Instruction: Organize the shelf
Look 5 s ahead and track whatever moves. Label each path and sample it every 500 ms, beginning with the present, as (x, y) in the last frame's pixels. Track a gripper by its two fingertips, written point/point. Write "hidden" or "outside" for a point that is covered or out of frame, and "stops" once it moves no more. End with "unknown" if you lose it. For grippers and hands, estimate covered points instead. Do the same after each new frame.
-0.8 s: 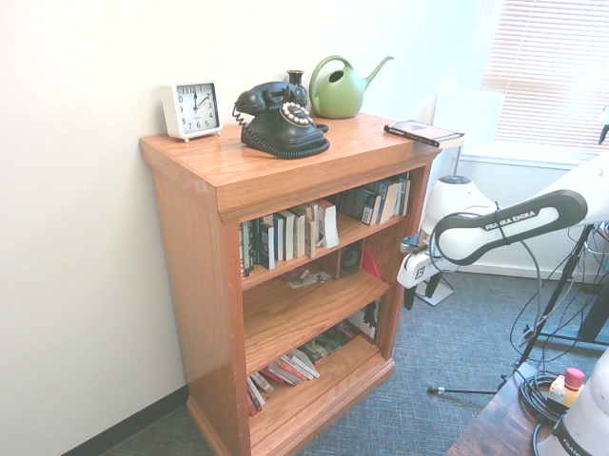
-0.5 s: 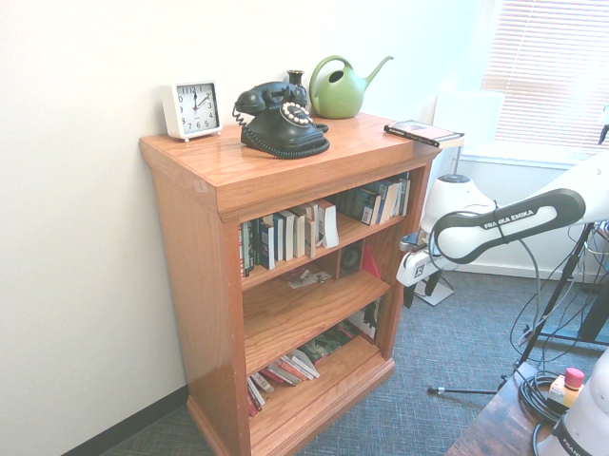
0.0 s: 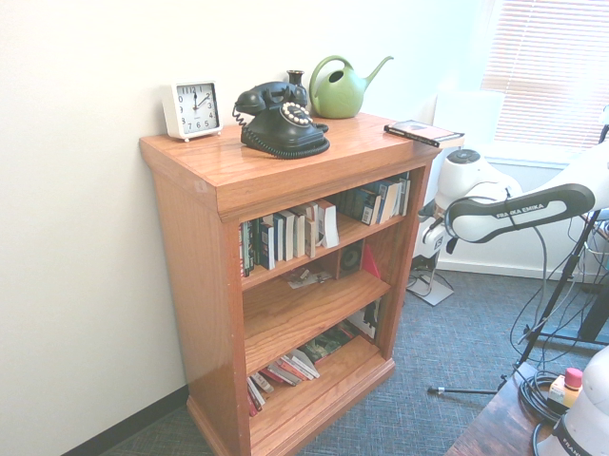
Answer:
robot gripper: (429, 267)/(449, 253) (445, 241)/(462, 220) (456, 220)/(468, 193) (465, 204)/(472, 171) (465, 199)/(470, 161) (460, 192)/(464, 153) (449, 183)/(454, 142) (442, 172)/(447, 132) (440, 161)/(444, 131) (440, 148)/(443, 136) (450, 149)/(452, 141)

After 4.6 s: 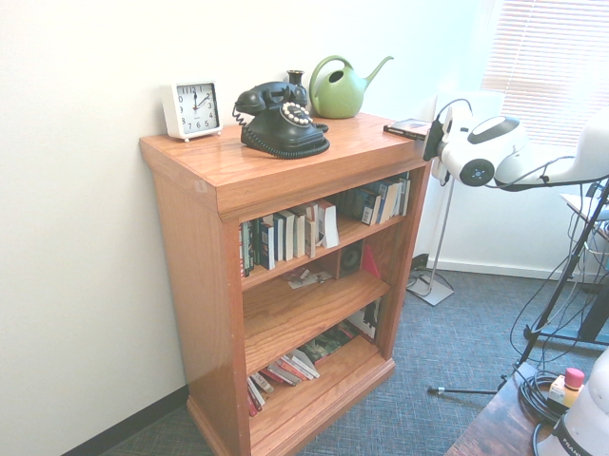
dark paperback book: (423, 133) (435, 138) (447, 144) (456, 153) (442, 183) (416, 206) (393, 210) (373, 214) (363, 221) (355, 221) (345, 215)
robot gripper: (441, 145)/(442, 137) (452, 150)/(454, 142) (463, 156)/(466, 148) (472, 164)/(475, 157) (459, 193)/(463, 187) (432, 216)/(437, 211) (406, 221)/(411, 217) (385, 226)/(390, 222) (373, 233)/(378, 229) (362, 233)/(368, 230) (350, 228)/(356, 224)

